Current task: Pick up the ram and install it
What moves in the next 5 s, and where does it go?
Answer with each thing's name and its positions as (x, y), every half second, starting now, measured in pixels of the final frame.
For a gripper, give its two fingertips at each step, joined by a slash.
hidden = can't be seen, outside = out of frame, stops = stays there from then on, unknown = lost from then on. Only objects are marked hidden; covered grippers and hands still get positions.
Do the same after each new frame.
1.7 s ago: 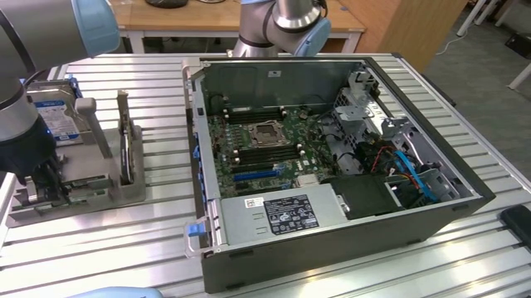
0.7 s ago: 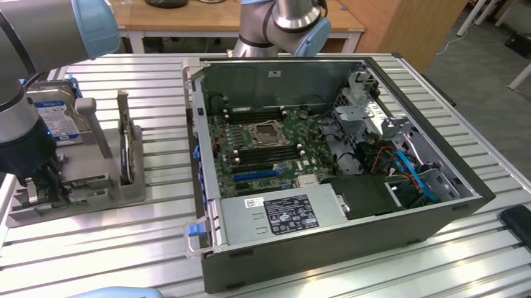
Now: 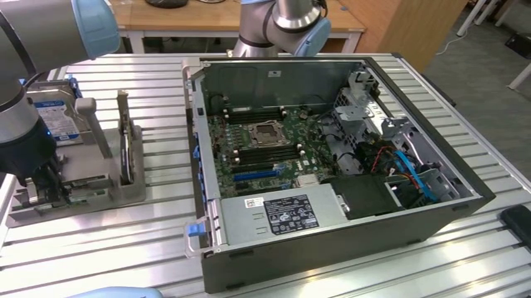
green RAM stick: (60, 202) (60, 201) (60, 201) (60, 201) (59, 200) (58, 199) (56, 197) (54, 194) (52, 192) (50, 189) (48, 186)
gripper: (60, 198)/(59, 204) (60, 200)/(59, 202) (60, 200)/(59, 202) (60, 200)/(59, 202) (59, 199)/(59, 201) (57, 198)/(57, 199) (56, 196)/(56, 198) (54, 194)/(54, 195) (52, 191)/(52, 193) (50, 189)/(50, 191) (48, 187)/(48, 189)

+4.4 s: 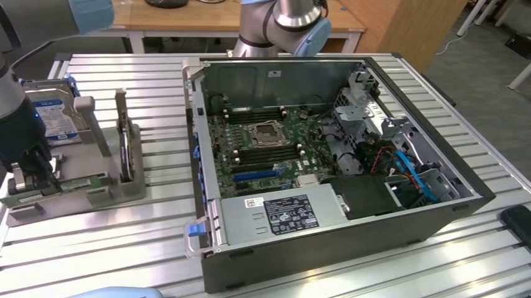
green RAM stick: (51, 190) (48, 187) (46, 184) (43, 181) (40, 177) (35, 171) (30, 166) (25, 160) (21, 155) (16, 148) (11, 142)
gripper: (50, 190)/(50, 191) (49, 188)/(49, 189) (47, 186)/(47, 187) (47, 186)/(47, 187) (36, 176)/(36, 177) (31, 171)/(31, 172) (26, 165)/(26, 167) (20, 159)/(20, 161) (14, 153)/(14, 154) (8, 147)/(8, 148) (2, 141)/(2, 142)

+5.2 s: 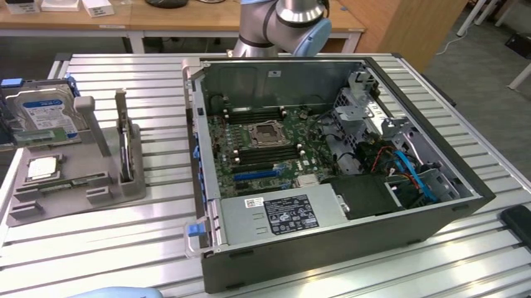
green RAM stick: (9, 139) (7, 136) (4, 132) (1, 128) (0, 122) (0, 114) (0, 110) (0, 107) (0, 107) (8, 106) (25, 104)
gripper: (0, 138)/outside outside outside outside outside outside outside outside outside outside (19, 100)/(18, 101)

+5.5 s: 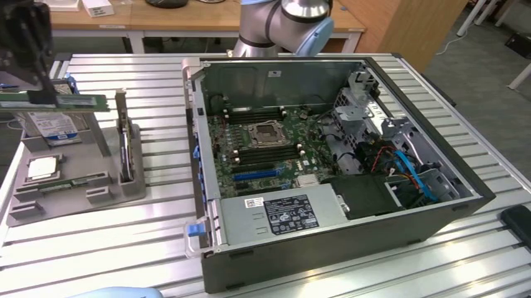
green RAM stick: (46, 103) (64, 101) (82, 100) (101, 99) (124, 98) (143, 96) (161, 95) (178, 94) (193, 93) (208, 92) (222, 91)
gripper: (41, 99)/(40, 100) (63, 98)/(62, 99) (84, 96)/(83, 98) (104, 95)/(103, 96) (123, 94)/(123, 95) (142, 93)/(142, 94) (160, 92)/(160, 93) (177, 91)/(177, 92) (194, 90)/(194, 91) (210, 89)/(210, 90) (224, 88)/(224, 89)

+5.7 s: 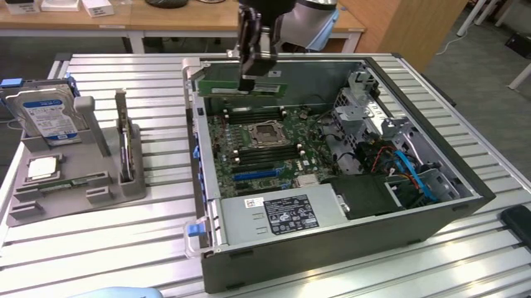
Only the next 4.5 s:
green RAM stick: (242, 89) (257, 89) (269, 88) (281, 88) (287, 87) (290, 87) (291, 87) (291, 85) (291, 83) (292, 80)
gripper: (243, 87)/(243, 88) (256, 86)/(257, 87) (269, 85)/(269, 86) (280, 85)/(281, 86) (289, 84)/(289, 85) (291, 84)/(291, 85) (291, 84)/(291, 85) (291, 82)/(292, 83) (291, 79)/(291, 80) (290, 77)/(291, 78)

